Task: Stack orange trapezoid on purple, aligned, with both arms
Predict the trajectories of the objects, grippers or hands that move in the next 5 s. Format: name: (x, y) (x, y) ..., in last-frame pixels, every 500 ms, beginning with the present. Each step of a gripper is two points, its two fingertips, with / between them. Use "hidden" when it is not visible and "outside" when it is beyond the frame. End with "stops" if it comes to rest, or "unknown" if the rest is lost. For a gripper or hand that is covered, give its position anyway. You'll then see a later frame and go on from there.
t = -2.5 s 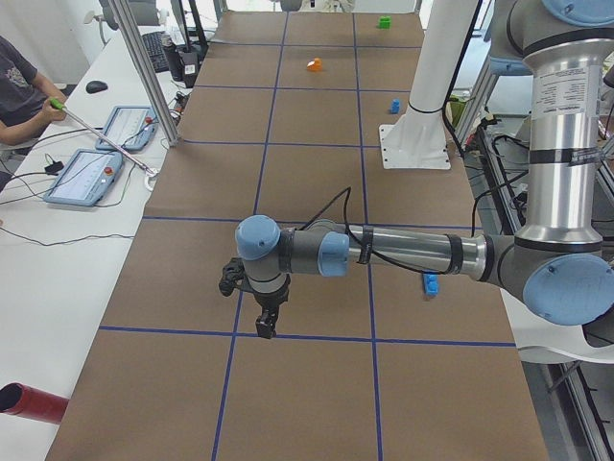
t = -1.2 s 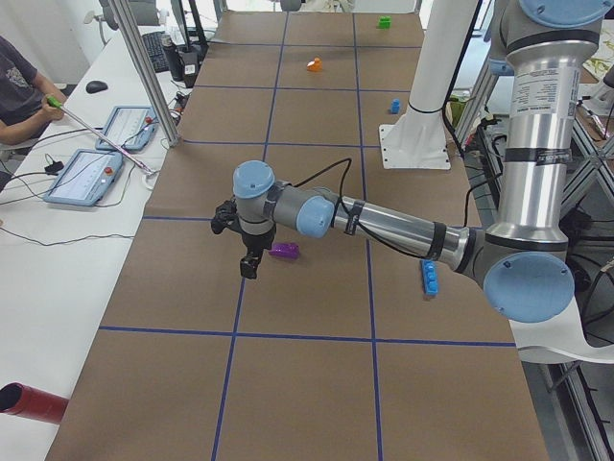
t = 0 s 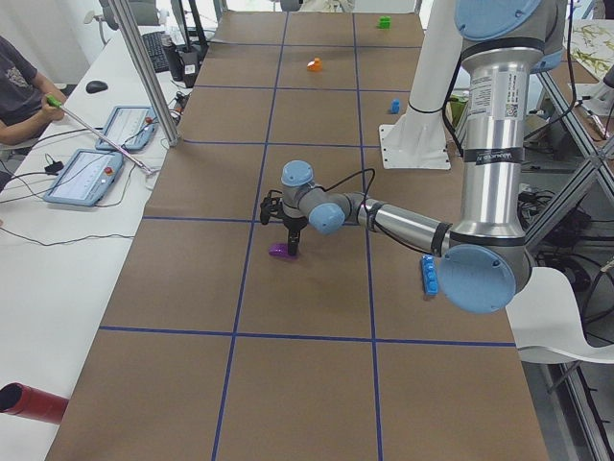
purple trapezoid block: (284, 251) (283, 244) (281, 238) (284, 206) (288, 161) (290, 133) (287, 134) (284, 135) (282, 136) stops
left gripper: (292, 255)/(294, 250) (291, 250)/(293, 244) (291, 244)/(293, 238) (294, 211)/(295, 206) (298, 166)/(299, 161) (299, 138)/(300, 133) (296, 139)/(297, 134) (292, 141)/(293, 136) (290, 142)/(291, 137) (288, 144)/(291, 139) (286, 145)/(291, 141)
right gripper: outside outside outside outside outside (290, 29)/(291, 26) (290, 35)/(291, 31) (290, 40)/(291, 37) stops

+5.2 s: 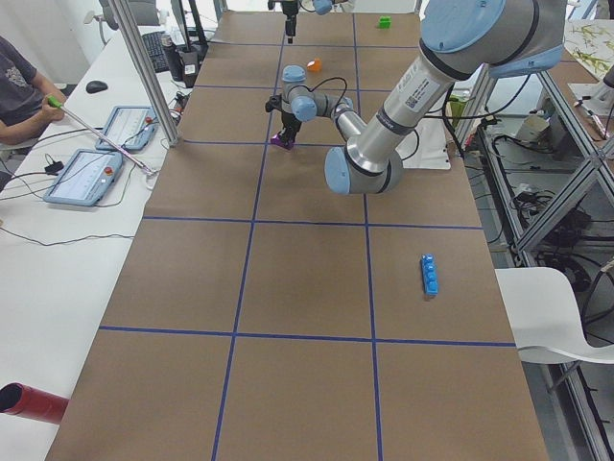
orange trapezoid block: (314, 65) (314, 65) (314, 65) (314, 65) (314, 65) (314, 65) (313, 65) (312, 65) (308, 63) (290, 59) (283, 75)
left gripper: (285, 146)/(291, 141) (276, 142)/(281, 138) (266, 139)/(271, 134) (258, 136)/(263, 131) (258, 140)/(263, 134) (258, 142)/(264, 136) (259, 142)/(265, 136) (259, 141)/(265, 135) (257, 144)/(265, 136) (247, 162)/(263, 147) (240, 186)/(260, 169)
right gripper: (290, 43)/(291, 39) (295, 48)/(297, 43) (300, 53)/(303, 47) (305, 58)/(309, 51) (309, 64)/(314, 58) (312, 68)/(318, 63) (312, 68)/(317, 63) (311, 66)/(316, 62) (307, 64)/(311, 61) (289, 60)/(294, 56) (281, 77)/(288, 72)

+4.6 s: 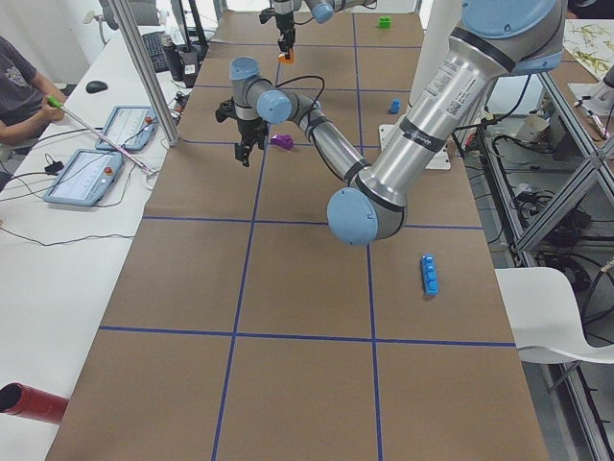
orange trapezoid block: (286, 58) (282, 82) (279, 106) (277, 121) (279, 124) (281, 127) stops
left gripper: (245, 166)/(262, 150) (239, 193)/(259, 176) (233, 220)/(256, 201) (229, 236)/(254, 217) stops
right gripper: (285, 59)/(290, 55) (280, 83)/(287, 78) (275, 107)/(284, 102) (273, 123)/(283, 117) (275, 126)/(285, 120) (276, 129)/(287, 123) stops

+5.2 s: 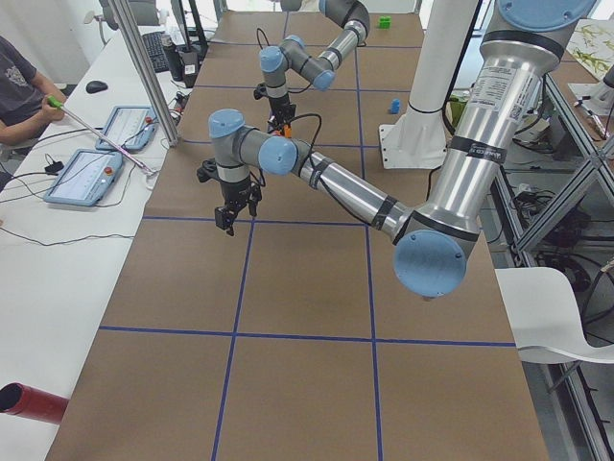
left gripper: (229, 235)/(254, 216) (229, 235)/(254, 215) (229, 234)/(254, 215) (228, 234)/(253, 214) (225, 243)/(250, 223) (223, 276)/(249, 253) (240, 315)/(251, 306) (249, 335)/(257, 329) (255, 347)/(263, 342) stops
right gripper: (278, 132)/(289, 126) (276, 132)/(289, 125) (274, 132)/(290, 124) (272, 127)/(291, 118) (277, 82)/(290, 74) (285, 44)/(290, 37) outside outside outside outside outside

